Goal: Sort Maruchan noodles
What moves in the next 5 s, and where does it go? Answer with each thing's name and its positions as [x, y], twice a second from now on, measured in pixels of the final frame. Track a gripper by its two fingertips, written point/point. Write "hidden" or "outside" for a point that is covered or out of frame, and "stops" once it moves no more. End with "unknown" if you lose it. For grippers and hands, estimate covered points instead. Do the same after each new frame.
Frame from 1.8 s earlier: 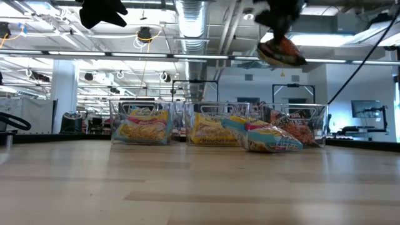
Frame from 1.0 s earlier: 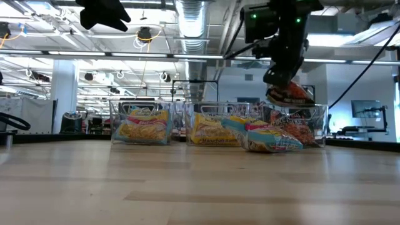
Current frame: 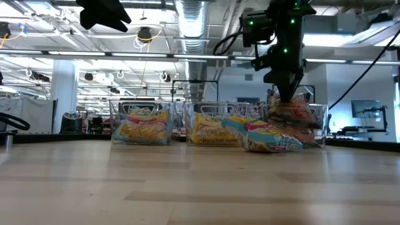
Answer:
robot's left gripper: [128, 30]/[131, 22] [128, 31]/[131, 24] [129, 29]/[133, 23] [128, 30]/[133, 24] [128, 30]/[133, 24] [127, 33]/[133, 25] [105, 9]/outside outside outside outside outside
robot's right gripper: [285, 105]/[287, 101] [282, 84]/[287, 82] [283, 101]/[286, 100] [283, 111]/[285, 110] [282, 86]/[285, 87] [284, 62]/[289, 65] [286, 49]/[291, 54] [291, 39]/[296, 46] [290, 31]/[295, 39] stops

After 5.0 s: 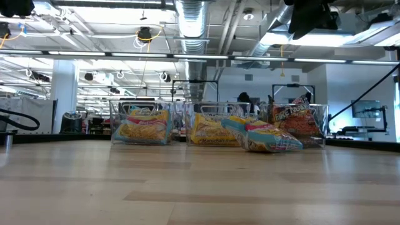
yellow Maruchan creamy chicken ramen packet: hidden hidden hidden hidden [70, 126] [113, 113] [146, 103] [173, 90] [198, 72] [207, 67] [207, 68]
robot's left gripper: outside outside outside [2, 147]/[2, 147] [88, 96]/[88, 96] [129, 87]/[129, 87] [151, 77]/[151, 77] [178, 74]/[178, 74] [205, 53]/[205, 53] [209, 53]/[209, 53] [213, 52]/[213, 52]
robot's right gripper: [289, 33]/[294, 40] [289, 33]/[294, 40] [289, 33]/[294, 40] [288, 32]/[292, 39] [282, 24]/[287, 33] [278, 20]/[283, 30] [268, 12]/[277, 28] [256, 13]/[265, 34] [236, 31]/[244, 53] [228, 41]/[237, 63] [221, 51]/[231, 71]

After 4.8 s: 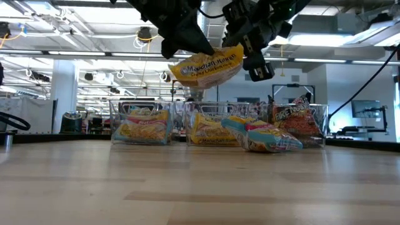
yellow Maruchan creamy chicken ramen packet: [208, 67] [206, 70] [205, 72] [213, 77] [223, 76] [223, 80] [221, 89] [220, 97] [219, 106] [220, 110] [221, 111]
robot's left gripper: [211, 53]/[211, 53] [214, 51]/[214, 51] [213, 54]/[213, 54] [213, 33]/[213, 33] outside outside [187, 5]/[187, 5] [186, 9]/[186, 9] stops
robot's right gripper: [222, 45]/[231, 66] [221, 51]/[230, 71] [222, 58]/[223, 60] [227, 61]/[227, 61] [234, 55]/[234, 55] [233, 62]/[233, 62] [229, 76]/[229, 76] [224, 91]/[224, 91] [229, 93]/[232, 96] [230, 76]/[235, 83] [224, 79]/[226, 85]

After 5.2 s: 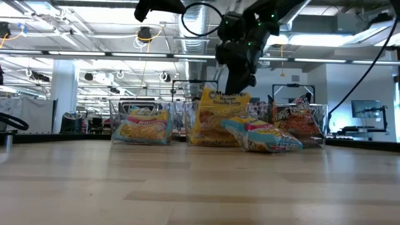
yellow Maruchan creamy chicken ramen packet: [221, 111] [219, 116] [218, 120] stops
blue and yellow Maruchan beef ramen packet: [261, 135] [261, 135] [261, 135] [261, 135] [261, 135] [261, 135] [262, 136] [262, 137] [262, 138] [241, 111] [212, 70]
robot's left gripper: [185, 12]/[185, 12] [184, 14]/[184, 14] [184, 14]/[184, 14] [182, 10]/[182, 10] [171, 9]/[171, 9] [163, 10]/[164, 2] outside [153, 0]/outside [153, 0]/outside [153, 1]/outside [151, 5]/outside
robot's right gripper: [225, 94]/[227, 98] [222, 106]/[225, 108] [216, 102]/[219, 105] [233, 77]/[235, 80] [261, 68]/[262, 77] [265, 59]/[270, 72] [265, 97]/[272, 105] [262, 134]/[270, 133] [268, 142]/[270, 141] [261, 114]/[261, 114] [226, 61]/[226, 61]

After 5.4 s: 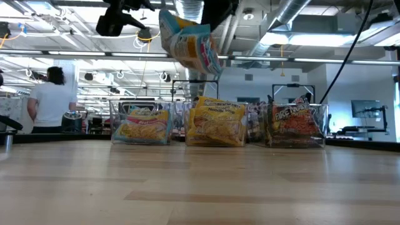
blue and yellow Maruchan beef ramen packet: [191, 44] [185, 37] [179, 32] [173, 28] [168, 25] [166, 24] [152, 32] [149, 49] [146, 61] [142, 72] [142, 92]
robot's left gripper: [145, 27]/[152, 11] [157, 37]/[166, 23] [163, 34]/[171, 19] [161, 31]/[169, 16] [161, 28]/[169, 12] [165, 20]/[165, 19] [159, 27]/[159, 27] [159, 37]/[159, 37] [154, 39]/[154, 39] [150, 55]/[150, 55] [152, 73]/[152, 73]
robot's right gripper: [203, 41]/[203, 41] [195, 30]/[195, 30] [191, 27]/[191, 27] [183, 17]/[183, 17] [177, 16]/[177, 16] [177, 17]/[177, 17] [174, 9]/[181, 16] outside [204, 11]/[210, 15] [213, 25]/[219, 28] [214, 27]/[220, 29]

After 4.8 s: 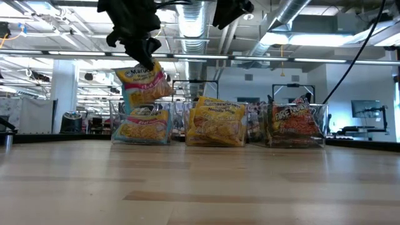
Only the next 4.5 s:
blue and yellow Maruchan beef ramen packet: [143, 85] [140, 101] [143, 111] [144, 112] stops
robot's left gripper: [152, 68]/[152, 68] [151, 83]/[151, 83] [154, 97]/[154, 97] [159, 97]/[157, 97] [162, 87]/[160, 86] [157, 89]/[155, 88] [156, 99]/[155, 98] [163, 98]/[163, 97] [167, 83]/[167, 81] [167, 45]/[167, 40]
robot's right gripper: [214, 26]/[220, 29] [214, 27]/[220, 29] [214, 27]/[220, 30] [216, 28]/[221, 31] [216, 28]/[221, 31] [218, 30]/[224, 32] [219, 32]/[225, 34] [218, 31]/[225, 34] [219, 31]/[225, 34] [228, 25]/[232, 29]

